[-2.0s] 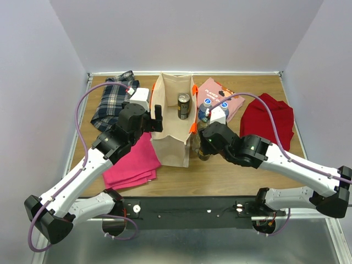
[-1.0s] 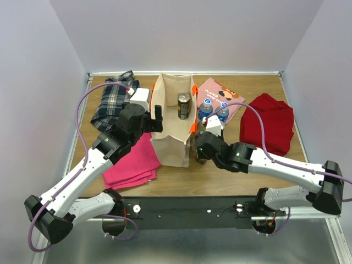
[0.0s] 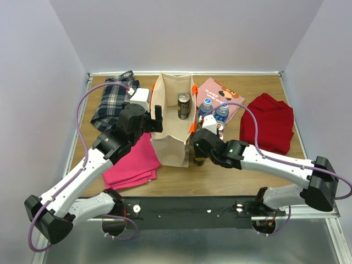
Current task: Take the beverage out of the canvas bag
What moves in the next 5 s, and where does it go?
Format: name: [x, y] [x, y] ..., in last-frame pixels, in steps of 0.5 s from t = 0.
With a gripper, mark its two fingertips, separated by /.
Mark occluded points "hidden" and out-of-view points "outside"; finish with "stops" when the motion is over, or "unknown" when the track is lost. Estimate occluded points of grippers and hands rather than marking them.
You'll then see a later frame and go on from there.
robot's left gripper: [141, 115]/[161, 117] [141, 115]/[161, 118] [141, 116]/[161, 118] [142, 116]/[162, 119] [146, 117]/[166, 121] [149, 118]/[166, 122] stops
robot's right gripper: [197, 146]/[209, 144] [195, 143]/[211, 139] [198, 133]/[215, 130] [207, 110]/[223, 109] [191, 90]/[207, 85] [177, 89]/[191, 83] [167, 99]/[180, 91] [169, 102]/[182, 94] [171, 102]/[185, 94] [176, 101]/[190, 93] [176, 103]/[189, 96]

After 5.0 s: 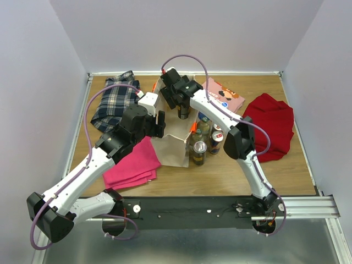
black and yellow can: [184, 106] [183, 106] [183, 106] [182, 106] [180, 108] [178, 106] [176, 103] [183, 98] [195, 99] [211, 104] [227, 112]
robot's left gripper: [150, 119]/[165, 124] [149, 120]/[165, 124] [149, 120]/[164, 124] [149, 120]/[164, 124] [149, 120]/[164, 124] [149, 120]/[165, 125] [148, 121]/[165, 126] [143, 119]/[163, 123] [141, 118]/[161, 122] stops
robot's right gripper: [176, 103]/[190, 95] [176, 102]/[187, 97] [175, 103]/[187, 97] [176, 102]/[186, 97] [175, 102]/[185, 97] [172, 101]/[182, 95] [170, 99]/[180, 92] [180, 89]/[192, 82] [191, 90]/[204, 83] [213, 94]/[227, 90] [224, 98]/[239, 95]

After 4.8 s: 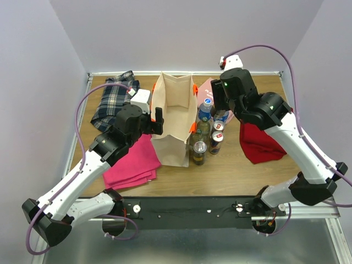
black and yellow can: [221, 108] [236, 118] [238, 126] [239, 134] [230, 130] stops
robot's left gripper: [143, 115]/[163, 119] [143, 116]/[163, 120] [144, 116]/[163, 120] [143, 116]/[163, 120] [143, 116]/[163, 120] [144, 116]/[164, 120] [144, 116]/[164, 120] [144, 116]/[164, 120] [145, 106]/[165, 112] [145, 101]/[165, 108] [121, 93]/[140, 94]
robot's right gripper: [217, 98]/[232, 94] [234, 108]/[250, 107] [235, 126]/[249, 126] [237, 125]/[250, 127] [227, 123]/[239, 123] [226, 121]/[239, 122] [225, 120]/[239, 121] [224, 117]/[242, 118] [232, 106]/[251, 109] [253, 95]/[270, 101] [272, 94]/[287, 104]

